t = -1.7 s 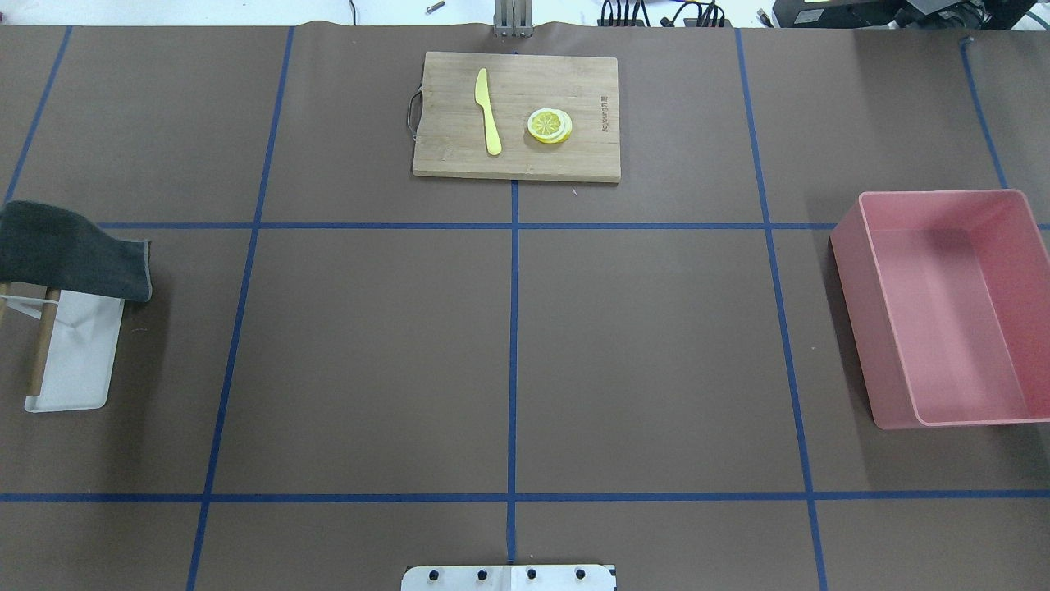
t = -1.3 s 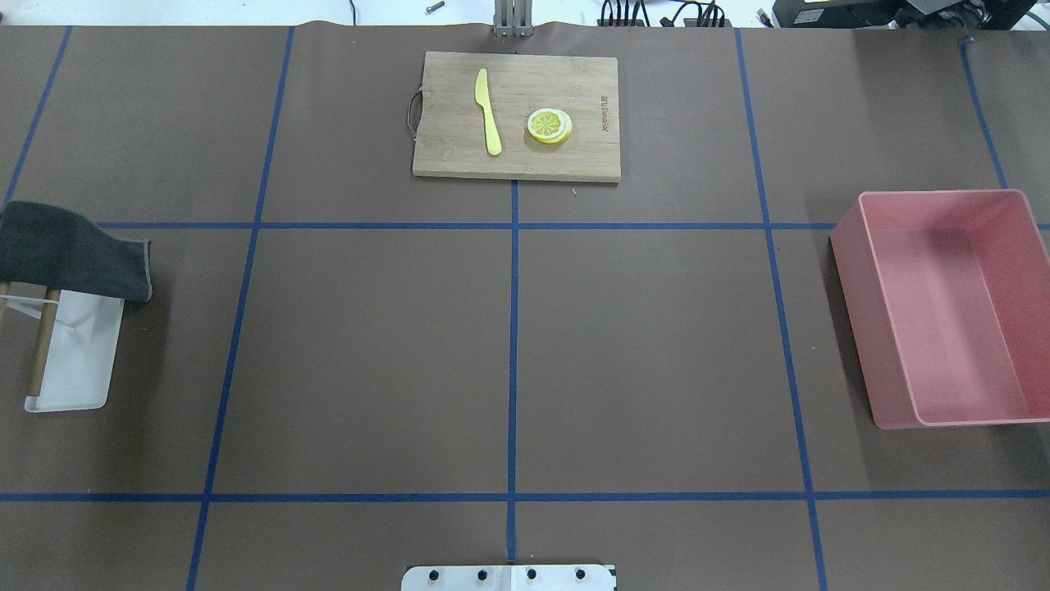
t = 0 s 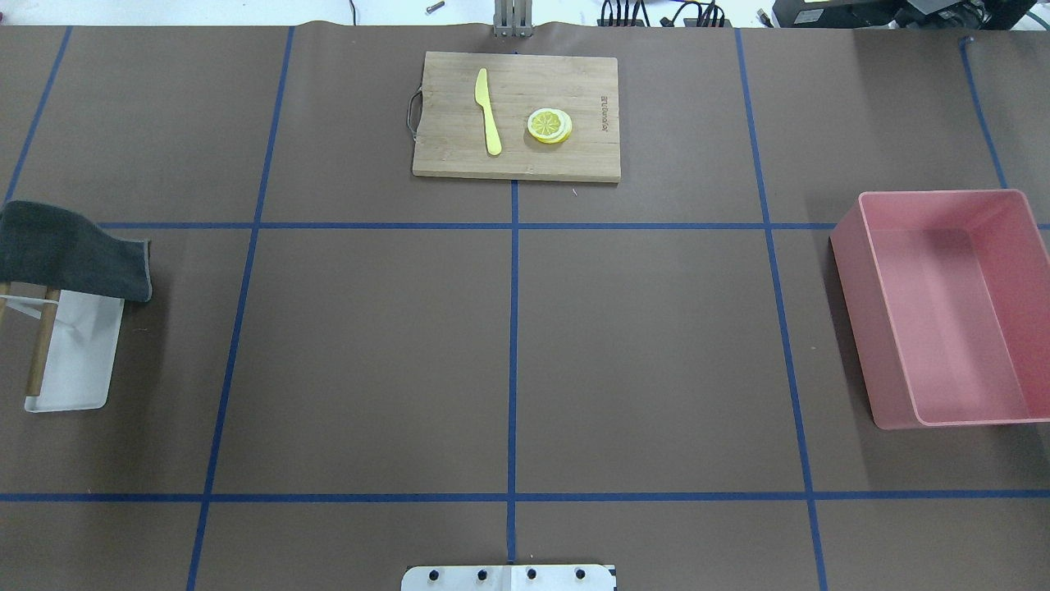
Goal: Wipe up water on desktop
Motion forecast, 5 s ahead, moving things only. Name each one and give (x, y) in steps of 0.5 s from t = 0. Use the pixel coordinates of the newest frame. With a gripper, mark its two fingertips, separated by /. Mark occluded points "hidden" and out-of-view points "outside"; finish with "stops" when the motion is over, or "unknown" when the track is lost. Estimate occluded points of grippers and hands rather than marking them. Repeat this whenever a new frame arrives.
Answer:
robot's left gripper: outside outside outside outside outside outside outside outside/(13, 248) outside/(17, 257) (8, 279)/(16, 270) (12, 276)/(13, 275)

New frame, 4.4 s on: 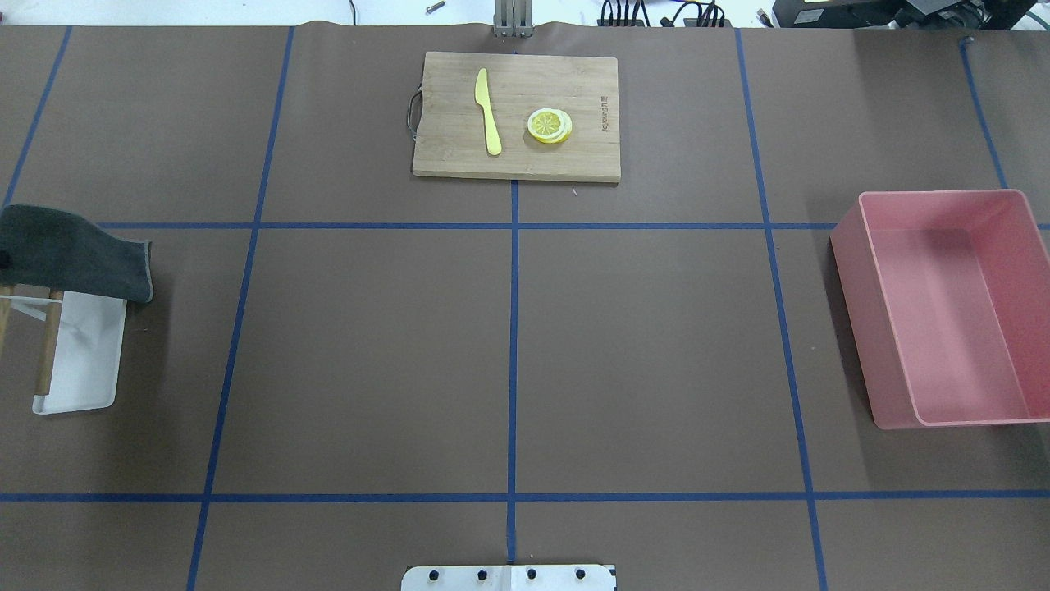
dark grey cloth: (71, 256) (66, 253) (61, 250) (52, 246) (25, 233) hidden (100, 28) (234, 40) (359, 62) (436, 116) (504, 167)
robot's left gripper: (8, 278)/(16, 268) (12, 277)/(13, 275) (12, 260)/(13, 259) outside outside outside outside outside (318, 14)/(319, 11) (407, 74)/(408, 72) (477, 128)/(479, 125)
robot's right gripper: outside outside outside outside outside (1007, 129)/outside (896, 131)/(940, 99) (734, 148)/(783, 112) (587, 209)/(643, 166) (537, 225)/(594, 179) (529, 225)/(586, 177)

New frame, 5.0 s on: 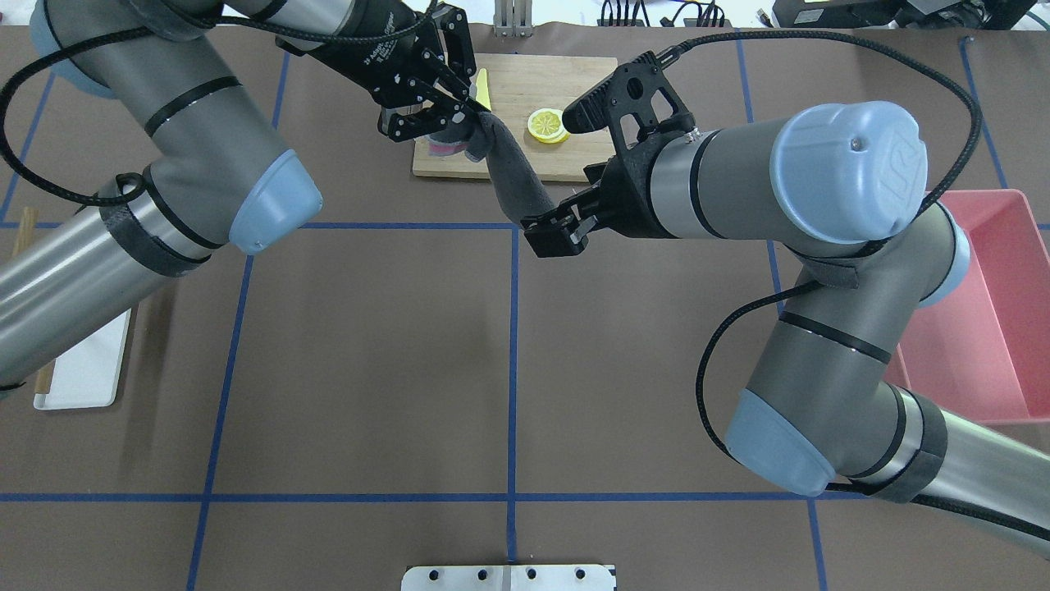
dark grey cloth: (507, 169) (520, 187) (533, 205) (545, 220) (545, 225) (547, 242) (582, 227) (656, 196) (714, 179) (743, 201) (727, 235)
robot's left gripper: (479, 130)/(481, 127) (512, 163)/(513, 161) (516, 171)/(517, 168) (516, 174)/(518, 172) (512, 176)/(518, 166) (483, 174)/(519, 108) (403, 179)/(450, 110) (294, 125)/(353, 84) (110, 53)/(181, 53) (22, 49)/(101, 58) outside/(67, 94)
robot's right gripper: (529, 225)/(586, 177) (529, 230)/(582, 186) (532, 226)/(567, 197) (541, 216)/(552, 207) (546, 213)/(548, 212) (546, 213)/(548, 212) (583, 195)/(584, 194) (662, 166)/(664, 165) (717, 145)/(718, 144) (752, 165)/(754, 164) (752, 208)/(753, 207)

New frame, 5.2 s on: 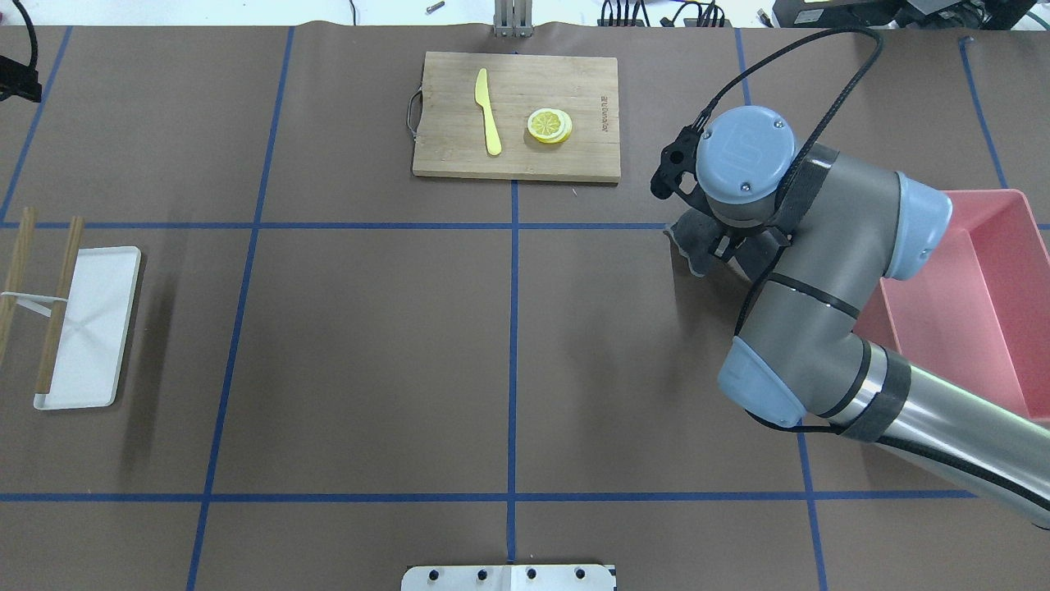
dark grey cloth: (722, 246) (677, 294) (632, 341) (572, 391) (503, 394) (480, 380) (528, 353) (574, 328) (618, 308) (661, 284) (704, 261)
robot's left gripper: outside/(43, 104) outside outside outside outside outside outside outside outside outside outside
robot's right gripper: (747, 226)/(748, 225) (710, 276)/(711, 275) (637, 336)/(637, 335) (561, 391)/(562, 390) (482, 385)/(483, 384) (472, 372)/(473, 371) (545, 327)/(546, 327) (601, 310)/(602, 310) (642, 290)/(643, 289) (693, 260)/(694, 259) (751, 225)/(753, 225)

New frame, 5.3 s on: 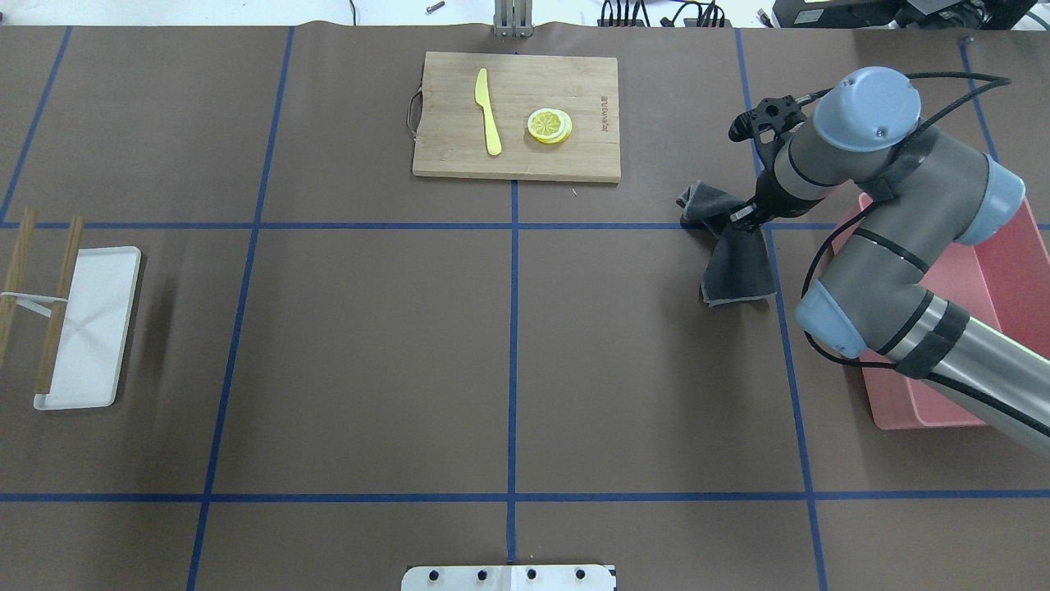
dark grey cloth: (730, 246) (687, 292) (644, 338) (612, 373) (651, 341) (700, 300) (758, 267) (822, 207) (976, 196) (1011, 250) (948, 297)
robot's right gripper: (749, 226)/(751, 226) (677, 277)/(678, 276) (604, 367)/(606, 367) (602, 388)/(603, 388) (662, 327)/(664, 326) (717, 281)/(718, 280) (773, 241)/(774, 241) (835, 168)/(837, 167) (996, 157)/(998, 157) outside (1041, 240)/outside

